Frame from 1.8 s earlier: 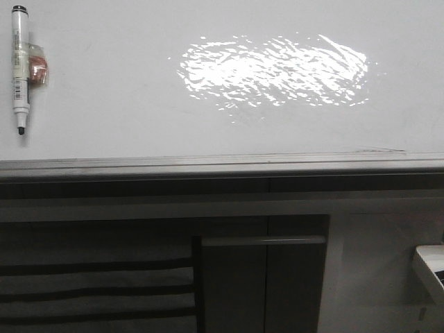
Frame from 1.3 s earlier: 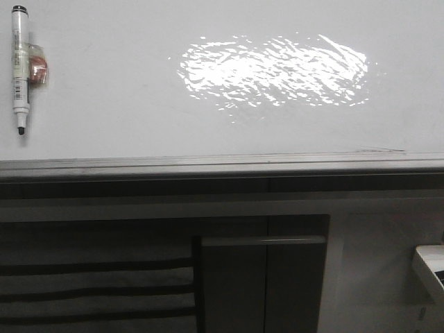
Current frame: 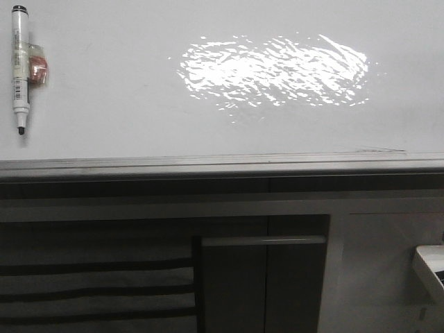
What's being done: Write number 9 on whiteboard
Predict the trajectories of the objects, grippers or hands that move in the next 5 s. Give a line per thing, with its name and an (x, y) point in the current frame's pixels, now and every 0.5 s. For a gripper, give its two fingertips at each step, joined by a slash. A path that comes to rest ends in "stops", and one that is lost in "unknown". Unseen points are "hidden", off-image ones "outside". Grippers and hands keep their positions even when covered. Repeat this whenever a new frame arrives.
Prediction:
white marker with taped red magnet: (23, 68) (23, 68) (23, 68) (23, 68) (23, 68) (23, 68) (23, 68) (30, 64) (32, 63) (33, 62) (32, 58)
left gripper: outside outside outside outside outside (42, 99)/(10, 73) (43, 104)/(14, 86) (34, 106)/(14, 89) (32, 107)/(14, 89) (33, 104)/(14, 87) (34, 101)/(15, 85)

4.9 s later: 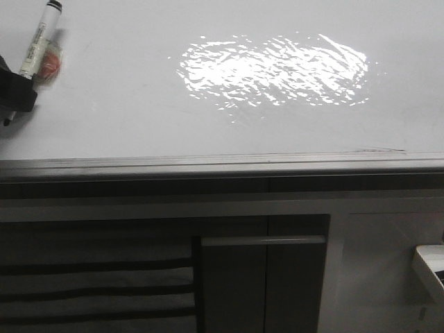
white marker with taped red magnet: (35, 61) (22, 45) (10, 29) (86, 34) (162, 40) (177, 41) (178, 41) (178, 41) (189, 45) (341, 17) (358, 27)
left gripper: (34, 101)/(15, 85) outside outside outside (108, 88)/(117, 52) (108, 88)/(117, 52) (109, 88)/(117, 52) (109, 88)/(117, 52) (103, 89)/(121, 56) (21, 27)/(24, 14) outside
right gripper: outside outside outside outside (206, 50)/(239, 43) (215, 30)/(246, 30) (218, 26)/(243, 25) (221, 28)/(244, 23) (231, 33)/(255, 28) (381, 7)/(400, 7) (384, 18)/(404, 22)

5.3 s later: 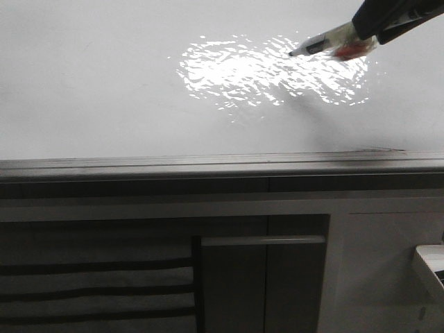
white marker with taped red magnet: (343, 40) (331, 49) (319, 58) (309, 73) (328, 49) (340, 40) (338, 40) (326, 42) (194, 18) (32, 30) (9, 49)
left gripper: outside outside outside (12, 22)/(21, 2) (140, 62)/(154, 40) (281, 80)/(289, 57) (289, 99)/(284, 66) (279, 98)/(274, 65) (161, 58)/(157, 35) outside (7, 94)/(18, 42)
right gripper: (359, 31)/(380, 38) (343, 40)/(364, 46) (327, 49)/(348, 53) (319, 65)/(341, 68) (357, 37)/(379, 33) (379, 28)/(395, 21) (385, 26)/(400, 19) (413, 16)/(426, 9) outside outside outside

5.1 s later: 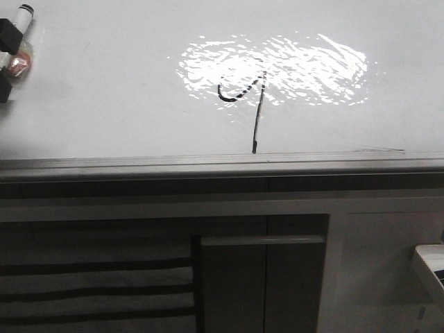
white marker with taped red magnet: (11, 53) (8, 61) stops

